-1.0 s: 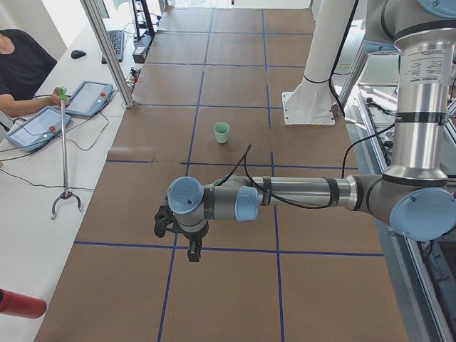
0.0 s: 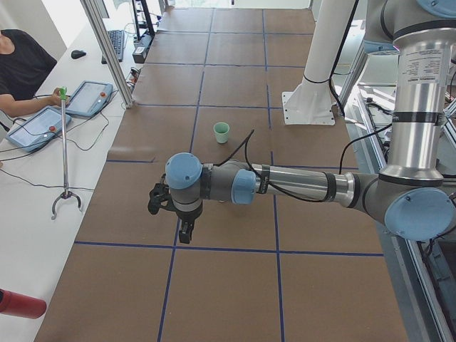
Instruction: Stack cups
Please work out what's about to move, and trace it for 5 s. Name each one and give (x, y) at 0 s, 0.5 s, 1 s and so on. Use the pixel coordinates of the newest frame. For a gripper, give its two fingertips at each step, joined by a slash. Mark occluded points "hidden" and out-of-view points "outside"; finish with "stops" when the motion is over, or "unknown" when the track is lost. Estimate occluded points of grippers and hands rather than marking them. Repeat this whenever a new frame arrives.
light green cup: (222, 191) (222, 191) (222, 191) (222, 191) (222, 191) (222, 185) (222, 167) (222, 141) (222, 114) (220, 116) (219, 120)
robot gripper: (185, 243)/(186, 238) (200, 227)/(201, 222) (214, 213)/(215, 208) (219, 209)/(219, 204) (223, 205)/(223, 200) (224, 198)/(224, 193) (224, 179)/(225, 175) (225, 151)/(226, 148) (226, 124)/(228, 121) (223, 123)/(225, 120) (222, 125)/(224, 122)

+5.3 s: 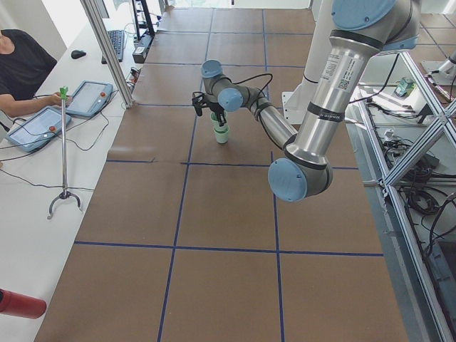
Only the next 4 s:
robot gripper: (222, 126)/(224, 123) (214, 134)/(217, 130) (207, 141)/(210, 137) (196, 160)/(198, 156) (180, 202)/(181, 197) (180, 226)/(182, 222) (181, 251)/(182, 246) (181, 257)/(183, 252) (180, 257)/(182, 252)

